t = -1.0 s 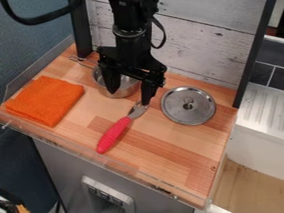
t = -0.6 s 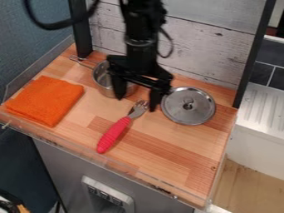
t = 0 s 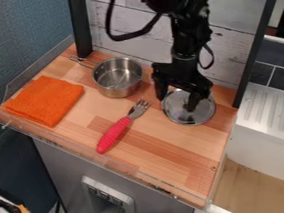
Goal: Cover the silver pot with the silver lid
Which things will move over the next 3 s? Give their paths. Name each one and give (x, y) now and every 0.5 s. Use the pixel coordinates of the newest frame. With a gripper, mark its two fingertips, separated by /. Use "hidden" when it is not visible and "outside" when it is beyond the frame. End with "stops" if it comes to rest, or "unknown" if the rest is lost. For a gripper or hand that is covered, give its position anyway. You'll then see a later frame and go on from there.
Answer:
silver lid: (188, 105) (188, 105) (188, 106) (185, 101) (170, 83) (144, 77) (119, 72)
black robot gripper: (160, 100)/(190, 112) (172, 100)/(200, 108) (179, 102)/(198, 107) (180, 97)/(192, 101) (164, 79)/(176, 81) (138, 74)/(151, 76) (113, 69)/(125, 70)

